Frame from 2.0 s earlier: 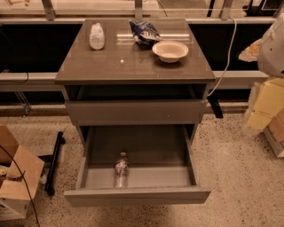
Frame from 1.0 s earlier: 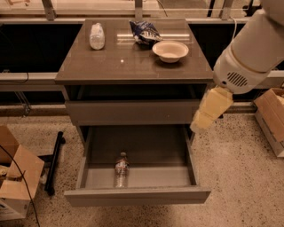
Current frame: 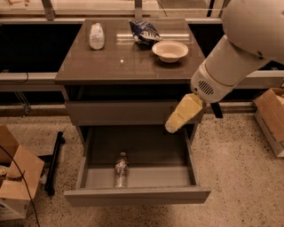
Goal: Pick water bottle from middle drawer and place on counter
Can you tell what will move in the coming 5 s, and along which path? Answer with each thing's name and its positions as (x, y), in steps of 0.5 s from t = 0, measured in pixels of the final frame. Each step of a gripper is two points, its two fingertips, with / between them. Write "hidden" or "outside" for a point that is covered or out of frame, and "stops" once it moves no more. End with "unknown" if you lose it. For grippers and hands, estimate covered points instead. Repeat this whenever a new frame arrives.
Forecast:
robot gripper with yellow fingers: (169, 129)/(201, 90) (153, 129)/(188, 98) (154, 129)/(189, 98) (140, 131)/(178, 106) (126, 134)/(167, 117) (123, 134)/(167, 122) (114, 141)/(157, 130) (105, 150)/(147, 143) (103, 156)/(144, 151) (103, 159)/(143, 156) (100, 162)/(139, 161)

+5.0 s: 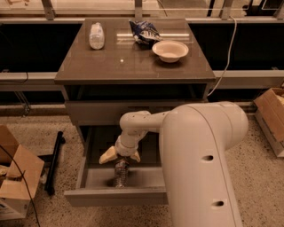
clear water bottle with red and blue label: (122, 171) (122, 171) (122, 171) (124, 170) (126, 169) (134, 162) (142, 154) (170, 144) (199, 125) (201, 120) (191, 102)
robot gripper with yellow fingers: (100, 162)/(139, 161) (104, 168)/(139, 168) (112, 175)/(138, 174) (115, 173)/(136, 173) (118, 171)/(134, 172) (126, 162)/(138, 163) (134, 153)/(142, 155) (161, 143)/(168, 144) (189, 127)/(195, 125) (191, 121)/(197, 120) (180, 104)/(187, 101)

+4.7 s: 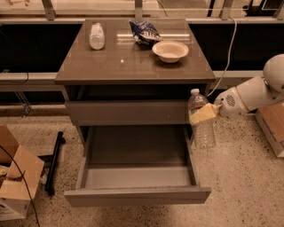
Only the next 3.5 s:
clear water bottle with red and blue label: (201, 120) (185, 93) (164, 71) (149, 57) (150, 55) (144, 43) (132, 39) (120, 41)
robot gripper with yellow fingers: (191, 121)/(197, 120) (175, 96)/(181, 92) (155, 76)/(162, 71) (141, 65)/(148, 59) (140, 63)/(148, 58) (136, 51)/(143, 46) (126, 47)/(133, 42) (114, 49)/(121, 43)

